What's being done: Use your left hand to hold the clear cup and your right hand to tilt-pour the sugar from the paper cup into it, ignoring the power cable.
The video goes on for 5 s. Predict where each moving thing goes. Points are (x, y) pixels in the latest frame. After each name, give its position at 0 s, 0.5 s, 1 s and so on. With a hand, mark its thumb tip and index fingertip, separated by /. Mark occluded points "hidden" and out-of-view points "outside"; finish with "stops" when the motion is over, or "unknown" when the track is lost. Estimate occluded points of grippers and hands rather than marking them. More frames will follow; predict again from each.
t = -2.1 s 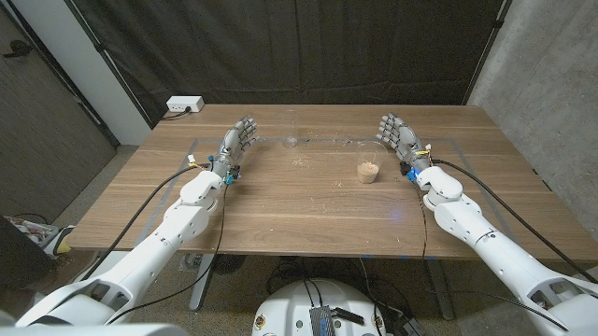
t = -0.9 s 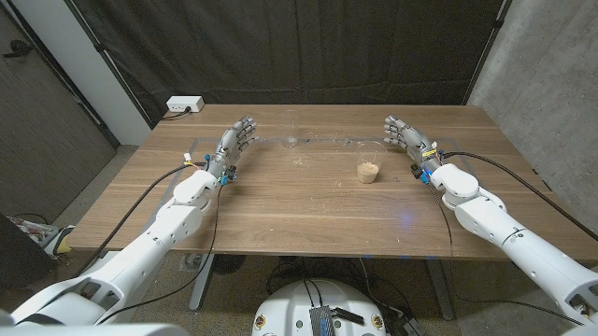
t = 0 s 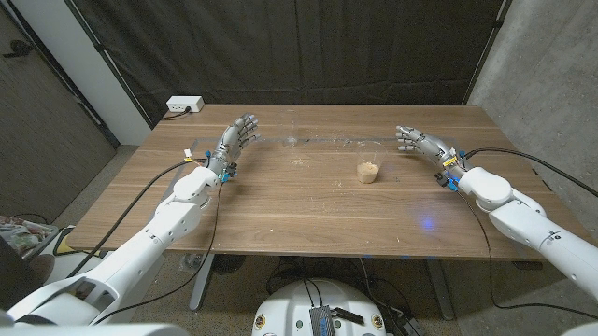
left robot hand: (253, 119)/(249, 114) (261, 119)/(257, 115) (265, 122)/(261, 117) (265, 121)/(262, 117) (266, 121)/(263, 116) (266, 121)/(263, 116) (262, 122)/(260, 117) (259, 123)/(257, 118) (254, 125)/(253, 120) (248, 127)/(247, 122) (244, 128)/(242, 123)
right robot hand: (397, 133)/(397, 127) (408, 138)/(407, 127) (408, 152)/(406, 133) (403, 165)/(401, 140) (402, 173)/(395, 146) (396, 176)/(390, 149) (391, 174)/(383, 147) (383, 174)/(376, 146) (375, 175)/(368, 146) (367, 172)/(361, 144) (360, 169)/(358, 144)

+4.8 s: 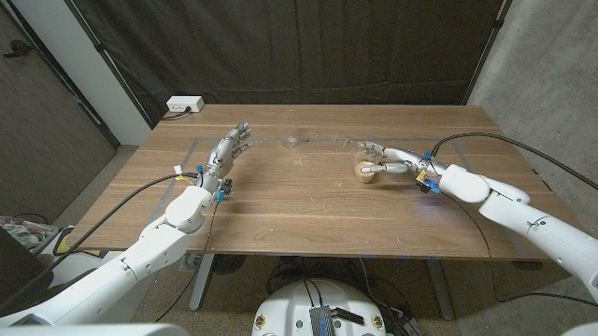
clear plastic cup with sugar: (366, 162) (364, 162) (363, 162) (362, 158) (365, 158) (369, 156) (373, 153) (375, 145) (376, 136) (375, 134) (371, 137)
left robot hand: (245, 128)/(243, 123) (244, 128)/(242, 123) (243, 127)/(240, 123) (244, 125)/(242, 122) (248, 124)/(245, 120) (251, 123)/(248, 119) (255, 122)/(251, 118) (259, 122)/(255, 118) (262, 122)/(259, 118) (262, 122)/(259, 118) (252, 125)/(248, 121)
right robot hand: (362, 170)/(358, 144) (358, 168)/(357, 144) (353, 168)/(354, 144) (355, 164)/(356, 143) (360, 161)/(361, 141) (363, 157)/(365, 138) (366, 152)/(368, 135) (369, 143)/(372, 128) (372, 133)/(375, 121) (370, 132)/(373, 119) (365, 133)/(368, 122)

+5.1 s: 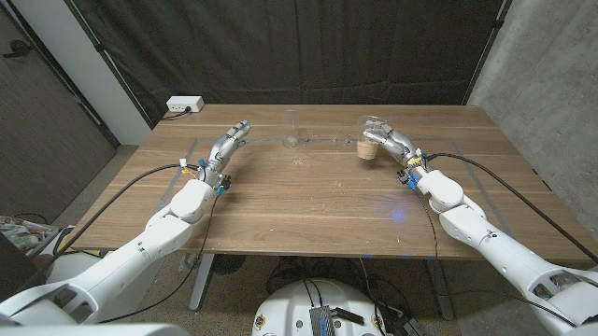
clear plastic cup with sugar: (370, 137) (371, 136) (375, 137) (378, 138) (379, 138) (381, 138) (382, 138) (384, 137) (387, 137) stops
left robot hand: (249, 126)/(245, 121) (252, 132)/(239, 123) (257, 135)/(237, 124) (262, 134)/(239, 121) (267, 132)/(244, 118) (272, 131)/(249, 118) (278, 130)/(256, 117) (286, 129)/(265, 115) (291, 129)/(271, 115) (295, 130)/(276, 116) (300, 130)/(283, 118)
right robot hand: (363, 133)/(367, 122) (366, 133)/(368, 121) (370, 133)/(373, 122) (373, 134)/(375, 123) (374, 134)/(376, 123) (376, 134)/(378, 123) (377, 134)/(379, 122) (380, 133)/(381, 122) (382, 133)/(383, 121) stops

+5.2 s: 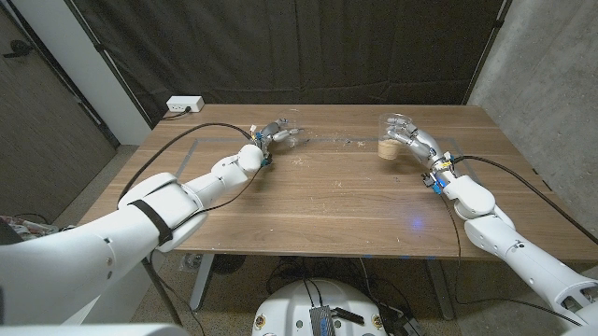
clear plastic cup with sugar: (392, 135) (392, 135) (392, 136) (392, 138) (393, 139) (391, 138) (387, 133) (381, 128) (378, 127) stops
right robot hand: (388, 133)/(389, 120) (389, 133)/(390, 120) (388, 133)/(389, 121) (388, 134)/(389, 122) (389, 135)/(391, 124) (387, 134)/(388, 123) (383, 128)/(385, 118) (377, 123)/(379, 113) (374, 122)/(376, 112) stops

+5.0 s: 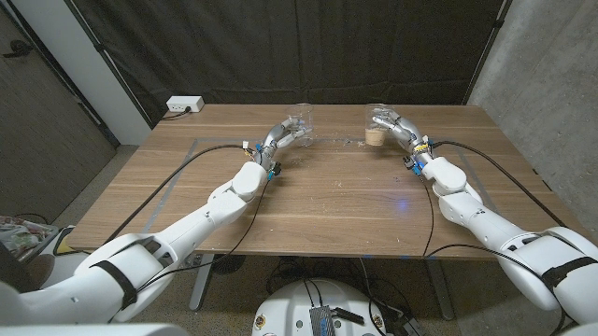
clear plastic cup with sugar: (377, 124) (380, 116) (382, 101) (382, 86) (373, 74) (361, 72) (350, 77) (340, 85) (334, 91) (330, 95) (326, 98)
empty clear plastic cup: (302, 125) (302, 126) (304, 129) (306, 131) (308, 131) (311, 132) (312, 132) stops
left robot hand: (310, 130)/(296, 119) (310, 131)/(296, 120) (311, 133)/(298, 122) (311, 134)/(301, 123) (313, 135)/(304, 124) (314, 137)/(307, 125) (315, 137)/(309, 125) stops
right robot hand: (373, 119)/(375, 110) (375, 110)/(378, 101) (376, 96)/(378, 87) (376, 81)/(377, 72) (366, 72)/(368, 61) (353, 73)/(354, 61) (339, 81)/(340, 68) (330, 91)/(330, 77) (323, 98)/(322, 83) (319, 104)/(318, 87) (316, 108)/(314, 91)

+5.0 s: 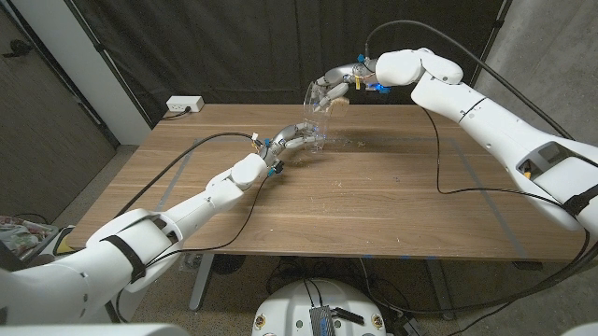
empty clear plastic cup: (316, 133) (313, 134) (308, 136) (302, 136) (298, 136) (297, 135) (297, 133) (299, 133) stops
left robot hand: (318, 138)/(313, 125) (313, 141)/(310, 128) (309, 143)/(305, 129) (305, 143)/(300, 128) (300, 142)/(296, 127) (298, 141)/(294, 126) (297, 139)/(293, 125) (299, 139)/(294, 124) (301, 140)/(297, 126) stops
right robot hand: (316, 108)/(314, 91) (313, 110)/(310, 93) (310, 112)/(307, 95) (308, 112)/(306, 95) (310, 113)/(307, 96) (312, 115)/(308, 98) (313, 116)/(309, 100) (312, 117)/(308, 102) (313, 119)/(308, 104) stops

